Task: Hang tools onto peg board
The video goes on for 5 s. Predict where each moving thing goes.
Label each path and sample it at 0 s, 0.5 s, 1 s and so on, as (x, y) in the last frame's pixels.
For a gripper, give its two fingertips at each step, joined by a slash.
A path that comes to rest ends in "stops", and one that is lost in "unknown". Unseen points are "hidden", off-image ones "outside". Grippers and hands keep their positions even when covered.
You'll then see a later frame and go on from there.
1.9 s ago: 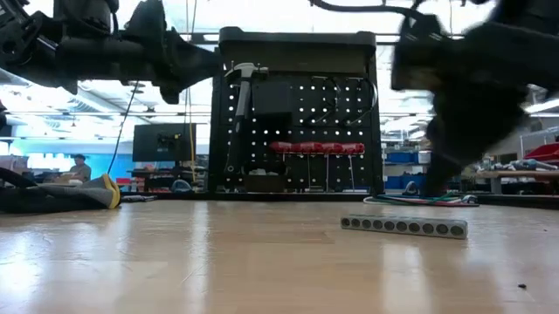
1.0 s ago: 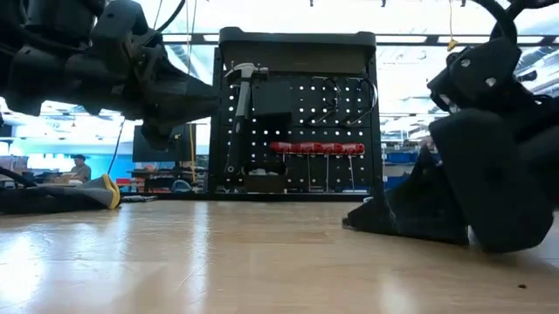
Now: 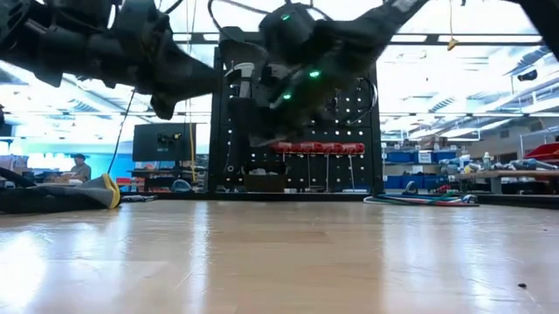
gray bit holder: (273, 141) (273, 159) (271, 173) stops
gray marker: (138, 199) (138, 199) (138, 199) (138, 199) (138, 199) (138, 199) (138, 199) (138, 199) (138, 199) (151, 199) (167, 198)
robot's left gripper: (221, 87)/(220, 76) (222, 99)/(223, 91) (222, 97)/(222, 90) (221, 99)/(221, 92) (221, 103)/(220, 96) (213, 128)/(214, 123) (155, 175)/(164, 173) (138, 181)/(156, 181) (120, 199)/(139, 200) (139, 209)/(153, 209) (172, 211)/(179, 210)
robot's right gripper: (253, 137)/(265, 136) (269, 157)/(287, 157) (274, 153)/(292, 148) (285, 174)/(288, 170) (281, 166)/(282, 165) (297, 146)/(297, 146) (349, 74)/(350, 73) (353, 128)/(359, 129) (353, 135)/(360, 136) (353, 136)/(359, 136) (336, 129)/(341, 130)

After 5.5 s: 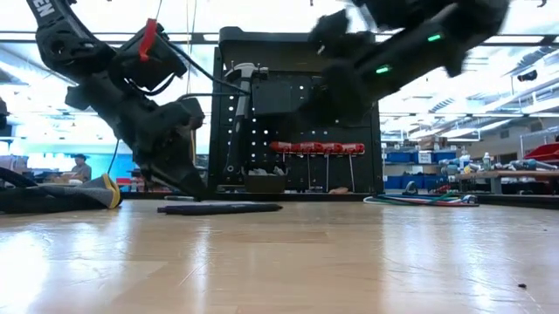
black pen: (231, 208) (236, 209) (241, 209) (255, 161) (274, 91) (265, 200) (259, 205) (258, 205) (257, 187) (264, 139) (270, 92)
lavender pen: (208, 206) (204, 206) (199, 206) (197, 206) stops
robot's left gripper: (203, 197)/(205, 194) (203, 201)/(205, 199) (194, 208)/(195, 207) (187, 170)/(188, 168) (241, 75)/(240, 67) (245, 24)/(243, 11) (235, 95)/(238, 89) (232, 104)/(234, 100) (229, 85)/(228, 77) (230, 86)/(230, 77) (234, 88)/(230, 77)
robot's right gripper: (275, 126)/(279, 125) (237, 188)/(236, 183) (231, 222)/(230, 219) (246, 166)/(246, 166) (272, 30)/(272, 30) (267, 9)/(267, 10) (271, 151)/(276, 151) (258, 223)/(266, 220) (259, 203)/(261, 203) (256, 92)/(258, 94) (258, 83)/(260, 84)

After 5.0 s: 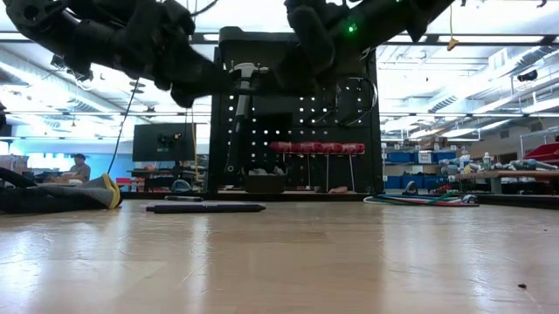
black pen: (270, 92) (268, 88) (267, 83) (261, 65) (256, 51) (259, 61) hidden hidden hidden hidden hidden
robot's left gripper: (234, 88)/(230, 77) (241, 92)/(239, 83) (241, 88)/(241, 86) (247, 47)/(248, 47) (253, 52)/(254, 52) (255, 62)/(257, 63) (256, 59)/(260, 62) (249, 38)/(252, 35) (216, 119)/(217, 115) (187, 190)/(186, 189) (174, 204)/(172, 203)
robot's right gripper: (258, 83)/(260, 84) (256, 78)/(257, 79) (256, 78)/(258, 80) (336, 19)/(341, 24) (360, 53)/(366, 59) (361, 57)/(367, 63) (359, 55)/(366, 62) (356, 54)/(362, 60) (296, 131)/(303, 130) (287, 140)/(296, 141) (284, 135)/(294, 138)

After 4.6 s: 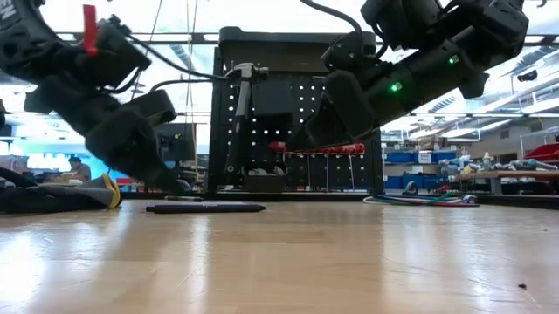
lavender pen: (195, 207) (195, 207) (195, 207) (212, 148) (240, 69) (246, 43) (237, 53) (236, 60) (238, 65) (241, 68) (244, 69)
robot's left gripper: (183, 193)/(182, 192) (173, 210)/(171, 210) (172, 225)/(172, 225) (201, 146)/(201, 147) (240, 37)/(239, 39) (238, 41)/(237, 43) (217, 34)/(216, 36) (224, 58)/(223, 60) (230, 57)/(229, 59) (235, 60)/(232, 64) (242, 63)/(239, 68)
robot's right gripper: (287, 140)/(296, 142) (284, 135)/(294, 137) (283, 132)/(293, 134) (283, 99)/(292, 106) (289, 147)/(300, 150) (289, 149)/(300, 152) (292, 155)/(302, 156) stops

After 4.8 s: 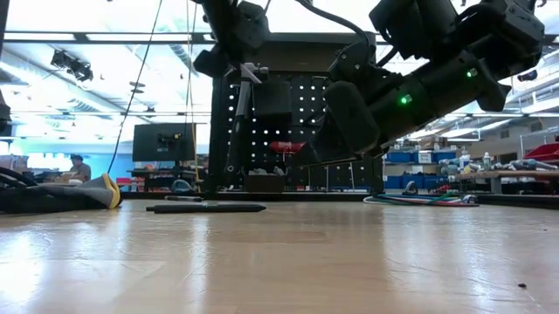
lavender pen: (243, 69) (245, 70) (246, 72) (246, 72) (246, 72) (254, 78) (263, 84) (272, 90) stops
robot's left gripper: (240, 63)/(238, 67) (244, 60)/(239, 68) (233, 35)/(231, 45) (226, 77)/(226, 78) (260, 59)/(260, 59) (240, 63)/(240, 63) (258, 61)/(258, 61) (259, 28)/(259, 28) (232, 93)/(232, 93) (193, 168)/(192, 168) (172, 199)/(166, 200)
robot's right gripper: (292, 156)/(302, 157) (292, 156)/(302, 158) (293, 157)/(302, 158) (293, 158)/(303, 160) (294, 159)/(303, 161) (294, 160)/(304, 162) (294, 160)/(304, 162) (296, 164)/(305, 165) (297, 165)/(306, 166) (270, 151)/(282, 153) (257, 131)/(271, 137)

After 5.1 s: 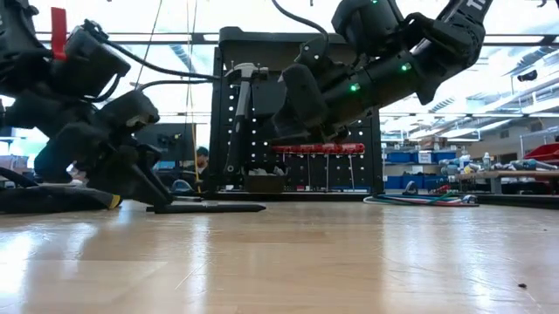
black pen: (206, 208) (218, 210) (236, 209) (246, 208) (247, 209) (256, 175) (263, 90) (259, 37) hidden hidden hidden
robot's left gripper: (169, 204)/(162, 205) (171, 225)/(165, 228) (187, 220)/(187, 220) (193, 220)/(192, 220) (191, 222)/(190, 223) (197, 173)/(196, 174) (215, 112)/(214, 109) (251, 49)/(251, 37) (279, 9)/outside (276, 2)/outside outside
robot's right gripper: (257, 130)/(271, 137) (255, 123)/(269, 130) (251, 121)/(264, 130) (225, 187)/(237, 189) (212, 224)/(218, 223) (217, 213)/(220, 213) (223, 62)/(225, 64) outside outside outside outside

